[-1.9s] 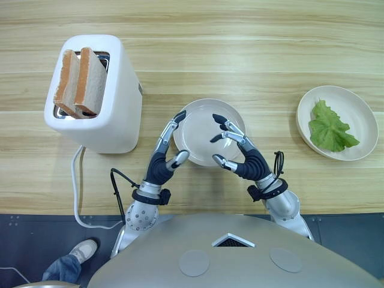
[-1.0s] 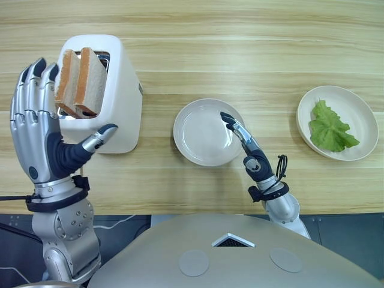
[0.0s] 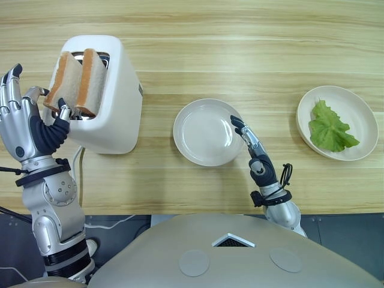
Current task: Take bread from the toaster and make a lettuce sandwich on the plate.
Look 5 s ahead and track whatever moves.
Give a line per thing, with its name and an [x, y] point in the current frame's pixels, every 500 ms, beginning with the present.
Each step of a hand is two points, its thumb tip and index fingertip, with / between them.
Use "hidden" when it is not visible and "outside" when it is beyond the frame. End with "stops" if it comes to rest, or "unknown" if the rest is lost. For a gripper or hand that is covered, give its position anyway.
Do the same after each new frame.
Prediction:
white bread slice: [66, 85] [48, 67] [42, 21] [228, 105] [219, 128] [212, 129] stops
green lettuce leaf: [331, 128] [331, 128] [331, 128] [331, 128] [332, 128] [338, 130] [336, 121] [303, 97] [227, 127] [205, 129] [208, 122]
left robot hand: [61, 100]/[49, 92] [32, 76]/[15, 69] outside [207, 82]/[200, 75] [207, 110]/[201, 106] [200, 111]/[193, 102] [197, 108]/[179, 62] [166, 108]/[118, 17] [106, 114]/[41, 76] [112, 111]/[58, 80] [86, 97]/[70, 92]
right robot hand: [253, 163]/[232, 121] [254, 163]/[233, 121] [297, 128]/[266, 69] [344, 78]/[357, 49] [331, 121]/[346, 102] [337, 131]/[340, 119] [334, 125]/[337, 110] [304, 104]/[306, 86] [230, 131]/[225, 115] [209, 137]/[205, 116] [219, 130]/[217, 90]

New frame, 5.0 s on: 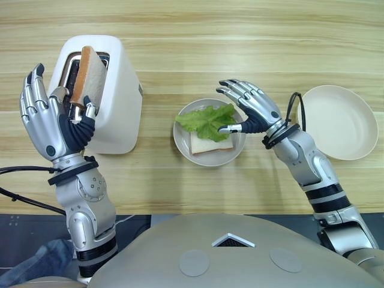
white bread slice: [210, 131] [210, 131] [211, 131] [211, 132] [211, 132] [211, 132] [211, 132] [212, 132] [217, 133] stops
white bread slice: [89, 81] [68, 76] [47, 72] [66, 76] [95, 82] [126, 89] [174, 104] [206, 108] [213, 94] [220, 107] [221, 117]
green lettuce leaf: [208, 122] [210, 122] [212, 122] [212, 124] [211, 126] [210, 128] [211, 128] [212, 129] [214, 132] stops
small grey plate: [209, 132] [210, 132] [210, 132] [211, 132] [211, 132] [211, 132] [211, 132] [212, 132] [216, 134] stops
left robot hand: [86, 97]/[70, 92] [49, 71]/[38, 71] [11, 44]/[7, 49] [33, 44]/[27, 48] [70, 50]/[59, 51] [106, 59]/[93, 59] [154, 81]/[147, 83] [185, 89]/[181, 91] [193, 73]/[185, 75] [206, 84]/[199, 85] [208, 96]/[202, 97]
right robot hand: [219, 130]/[217, 90] [227, 125]/[224, 98] [234, 121]/[232, 106] [234, 120]/[232, 106] [232, 121]/[231, 104] [233, 117]/[238, 78] [253, 114]/[263, 62] [254, 126]/[262, 67] [225, 159]/[224, 102] [228, 158]/[230, 100] [219, 162]/[220, 114]

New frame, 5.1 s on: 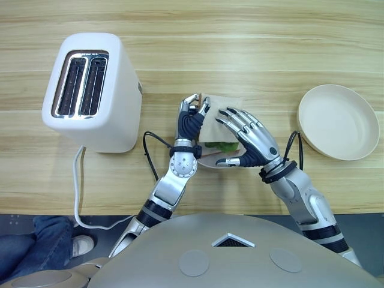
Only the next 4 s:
white bread slice: [217, 133] [215, 134] [214, 136] [212, 137] [212, 137] [212, 126] [204, 91] [202, 85] [200, 79]
white bread slice: [221, 119] [217, 121] [213, 124] [209, 127] [209, 127] [211, 116] [200, 79] [198, 73] [196, 68]
green lettuce leaf: [216, 132] [215, 133] [213, 134] [212, 135] [212, 135] [214, 125] [206, 86] [204, 81] [201, 75]
small grey plate: [217, 134] [215, 135] [213, 136] [211, 137] [211, 137] [212, 126] [205, 88] [203, 83] [201, 78]
left robot hand: [208, 98]/[202, 99] [200, 95]/[196, 95] [192, 91]/[190, 90] [184, 88]/[184, 86] [208, 199]/[212, 193] [207, 175]/[209, 169] [194, 125]/[195, 121] [182, 141]/[184, 117] [169, 157]/[173, 114]
right robot hand: [217, 163]/[216, 119] [228, 151]/[221, 107] [239, 139]/[226, 95] [250, 127]/[230, 83] [254, 187]/[249, 184] [235, 175]/[230, 171] [217, 130]/[215, 126] [236, 151]/[225, 129] [256, 171]/[235, 133]

